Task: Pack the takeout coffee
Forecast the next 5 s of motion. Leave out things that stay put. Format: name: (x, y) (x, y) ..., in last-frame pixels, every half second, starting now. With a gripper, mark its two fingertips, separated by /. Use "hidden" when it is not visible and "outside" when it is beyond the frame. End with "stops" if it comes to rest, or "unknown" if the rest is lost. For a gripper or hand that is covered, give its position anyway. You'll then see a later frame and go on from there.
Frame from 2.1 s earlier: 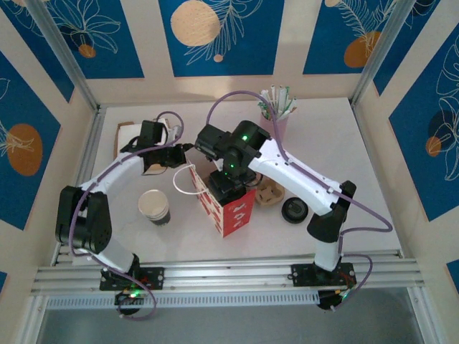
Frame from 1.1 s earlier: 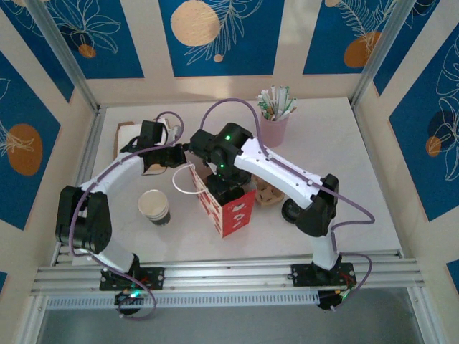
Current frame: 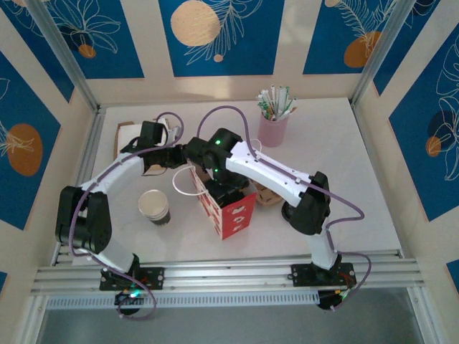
robot's left gripper: (191, 160)/(200, 156) (187, 157)/(197, 153) (163, 151)/(183, 145) (157, 158)/(178, 152) (157, 159)/(178, 154) (158, 160)/(178, 155) stops

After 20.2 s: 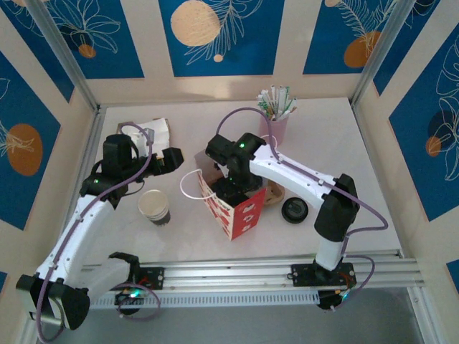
robot's left gripper: (163, 159)/(182, 154) (162, 157)/(182, 152) (161, 154)/(181, 150) (160, 151)/(179, 147) (160, 145)/(177, 142) (158, 143)/(174, 142) (148, 151)/(163, 152) (148, 155)/(166, 152) (169, 124)/(188, 117) (185, 120)/(196, 115) (187, 120)/(198, 115)
robot's right gripper: (223, 202)/(246, 190) (222, 199)/(246, 186) (222, 196)/(246, 183) (222, 192)/(247, 179) (223, 184)/(248, 172) (236, 180)/(260, 168) (262, 181)/(285, 170) (278, 161)/(306, 158) (291, 114)/(309, 121) (276, 104)/(284, 106) (268, 110)/(275, 111)

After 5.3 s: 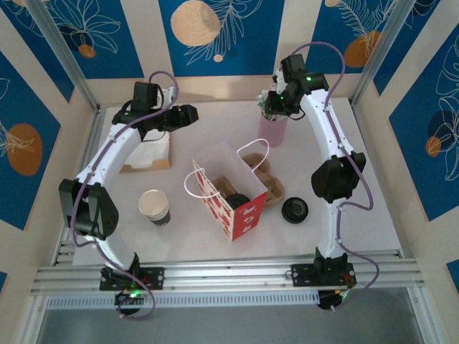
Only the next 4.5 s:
brown wrapped straw: (272, 117) (272, 117) (272, 117) (271, 118) (270, 119) (270, 117) (270, 112) (280, 101) (275, 115) (251, 158)
robot's left gripper: (188, 121)/(198, 116) (188, 121)/(198, 116) (188, 120)/(198, 116) (188, 122)/(198, 118) (188, 121)/(198, 117) (188, 120)/(198, 116) (183, 114)/(194, 110) (176, 116)/(186, 113) (170, 125)/(181, 124) (169, 138)/(180, 137)
robot's right gripper: (268, 111)/(275, 111) (269, 112)/(273, 112) (271, 112)/(271, 112) (269, 115)/(275, 115) (270, 115)/(275, 115) (271, 114)/(273, 114) (276, 106)/(278, 106) (292, 96)/(294, 96) (304, 117)/(306, 117) (271, 159)/(273, 158)

